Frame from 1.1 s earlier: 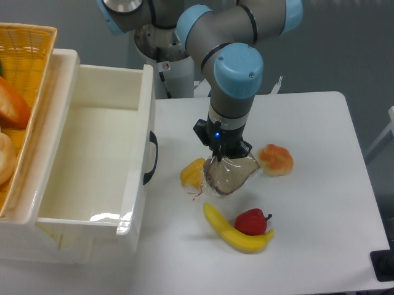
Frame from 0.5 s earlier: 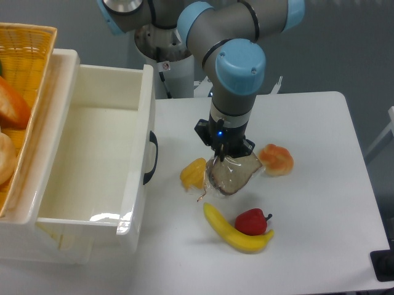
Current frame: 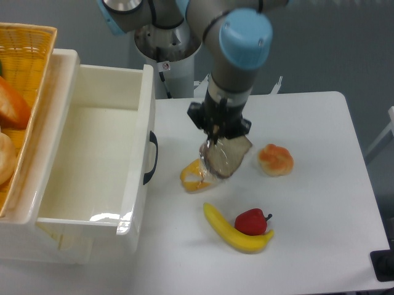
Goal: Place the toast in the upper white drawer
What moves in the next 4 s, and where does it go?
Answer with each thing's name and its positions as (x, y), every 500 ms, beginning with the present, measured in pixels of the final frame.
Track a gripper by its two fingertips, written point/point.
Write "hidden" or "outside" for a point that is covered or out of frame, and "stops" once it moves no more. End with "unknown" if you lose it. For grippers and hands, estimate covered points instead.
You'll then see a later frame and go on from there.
plastic-wrapped toast slice: (224, 157) (205, 111) (161, 81) (120, 71) (100, 82) (100, 101) (98, 129) (90, 158) (87, 164)
gripper: (216, 143)/(216, 143) (192, 96)/(192, 96) (151, 66)/(151, 66) (103, 49)/(103, 49) (85, 65)/(85, 65) (89, 85)/(86, 84) (101, 98)/(85, 92) (114, 105)/(80, 90) (142, 108)/(101, 94)

